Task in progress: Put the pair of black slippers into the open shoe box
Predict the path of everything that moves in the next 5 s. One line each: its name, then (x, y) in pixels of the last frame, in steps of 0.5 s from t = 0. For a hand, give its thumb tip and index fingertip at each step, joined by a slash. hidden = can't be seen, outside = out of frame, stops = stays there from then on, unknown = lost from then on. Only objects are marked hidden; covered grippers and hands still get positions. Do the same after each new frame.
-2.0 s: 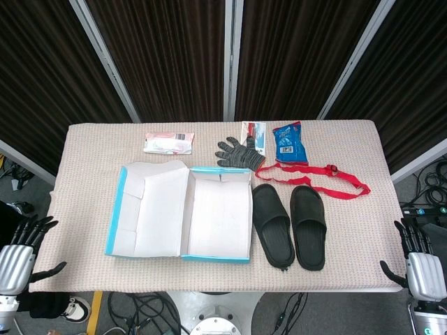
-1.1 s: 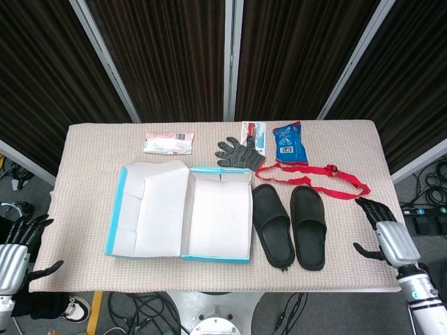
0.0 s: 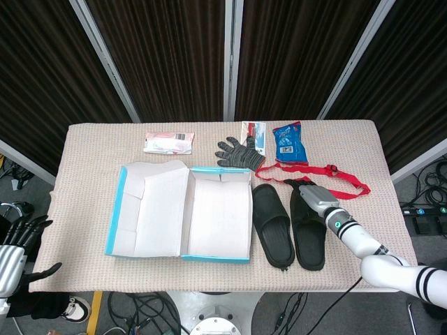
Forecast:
black slipper: (273, 226) (273, 226) (273, 226) (273, 226) (275, 227) (279, 220) (286, 201) (262, 192) (228, 194) (210, 201) (198, 208)
left robot hand: (61, 264)/(52, 222) (59, 265)/(50, 222) (57, 265)/(48, 223) (61, 267)/(52, 225) (60, 268)/(53, 226) (60, 270)/(53, 227) (59, 269)/(52, 226) (57, 269)/(48, 227) (53, 269)/(43, 226) (49, 268)/(38, 225) (45, 268)/(35, 226)
right robot hand: (299, 223)/(284, 181) (284, 223)/(270, 186) (277, 219)/(264, 189) (275, 216)/(263, 191) (276, 216)/(266, 191) (284, 210)/(275, 181) (297, 197)/(285, 162) (276, 193)/(265, 154) (242, 193)/(233, 156) (223, 197)/(214, 164) (211, 202)/(201, 171)

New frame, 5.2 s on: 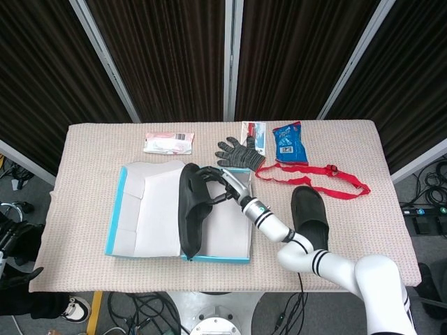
left robot hand: (43, 268)/(34, 226) (41, 269)/(33, 226) (40, 269)/(31, 227) (39, 268)/(29, 226) (37, 269)/(27, 226) (36, 269)/(25, 226) (37, 268)/(26, 226) (40, 268)/(29, 226) (43, 269)/(32, 227) (46, 269)/(37, 227) (50, 270)/(41, 227)
right robot hand: (206, 204)/(196, 173) (204, 202)/(193, 172) (203, 204)/(194, 175) (204, 207)/(194, 177) (206, 205)/(196, 175) (209, 206)/(199, 177) (210, 208)/(200, 177) (210, 211)/(201, 177) (223, 212)/(212, 174) (263, 216)/(249, 174) (319, 232)/(306, 184)

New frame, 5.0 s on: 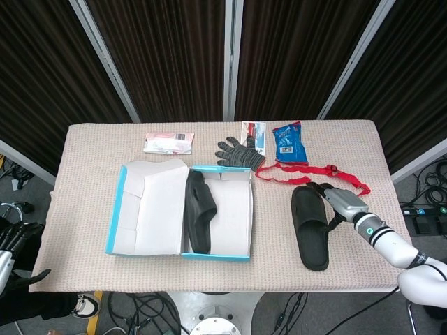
black slipper: (310, 228) (310, 228) (310, 228) (310, 230) (310, 230) (312, 221) (299, 202) (251, 194) (230, 202) (227, 206) (227, 208)
left robot hand: (50, 270)/(41, 227) (49, 271)/(40, 228) (47, 271)/(39, 229) (47, 271)/(39, 229) (49, 272)/(40, 229) (50, 271)/(40, 228) (48, 270)/(39, 227) (43, 268)/(32, 226) (38, 267)/(26, 225) stops
right robot hand: (319, 232)/(306, 184) (316, 227)/(302, 189) (309, 223)/(296, 191) (309, 223)/(300, 196) (311, 221)/(303, 195) (315, 214)/(309, 187) (305, 199)/(299, 168) (263, 193)/(257, 157) (241, 197)/(234, 164) (238, 200)/(228, 169) (238, 202)/(226, 173)

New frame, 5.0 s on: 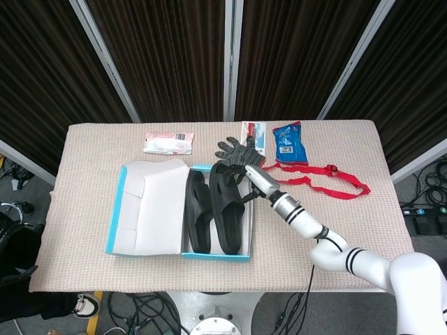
black slipper: (227, 208) (230, 212) (231, 214) stops
right robot hand: (238, 202)/(226, 173) (241, 206)/(229, 178) (242, 209)/(230, 177) (242, 214)/(227, 174) (231, 228)/(214, 187) (224, 229)/(208, 189) (215, 226)/(202, 188) (200, 225)/(186, 191) (206, 224)/(192, 190) (246, 223)/(233, 180) (327, 235)/(325, 188)

